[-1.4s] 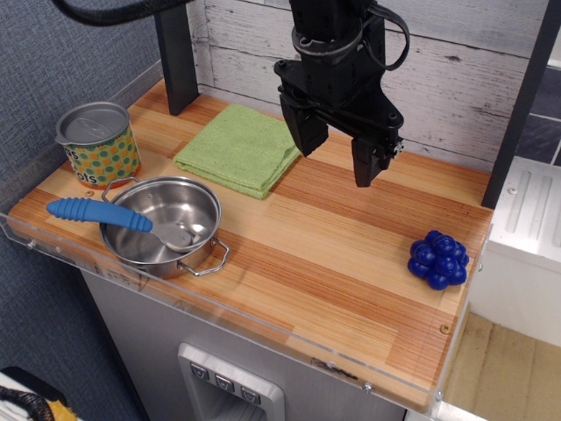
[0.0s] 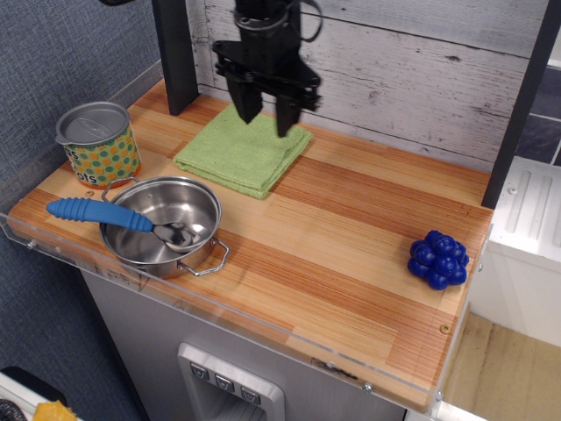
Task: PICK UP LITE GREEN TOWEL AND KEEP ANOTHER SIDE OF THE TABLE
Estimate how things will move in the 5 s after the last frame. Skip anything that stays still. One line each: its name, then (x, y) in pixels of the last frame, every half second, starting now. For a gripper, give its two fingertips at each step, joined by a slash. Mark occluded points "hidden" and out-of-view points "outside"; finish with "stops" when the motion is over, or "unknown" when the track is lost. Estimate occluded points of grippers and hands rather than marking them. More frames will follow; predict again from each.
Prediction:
light green towel: (245, 150) (245, 150) (248, 151) (261, 152) (295, 161) (332, 179) (337, 205) (335, 234) (327, 256) (316, 285) (312, 289)
black robot gripper: (247, 123)/(282, 136) (211, 132)/(224, 136) (213, 144)/(221, 146) (232, 158)/(241, 161) (266, 167)/(276, 170) (302, 185)/(312, 189) (305, 211)/(316, 215) (302, 240)/(313, 243) (293, 261)/(303, 266) (280, 291)/(292, 295) (275, 294)/(286, 297)

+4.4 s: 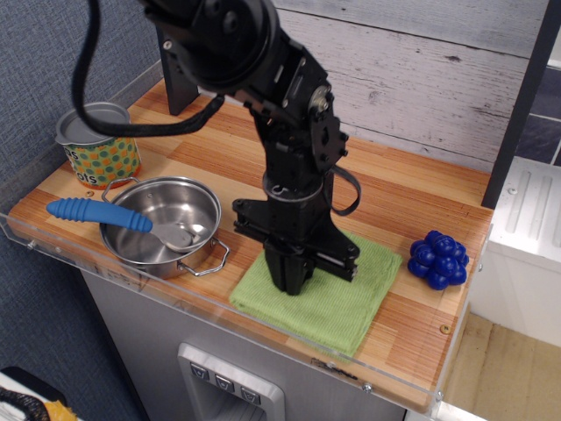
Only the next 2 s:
black robot gripper: (281, 290)/(293, 295) (276, 293)/(287, 297) (263, 279)/(291, 289) (245, 235)/(306, 258) (246, 196)/(309, 223)

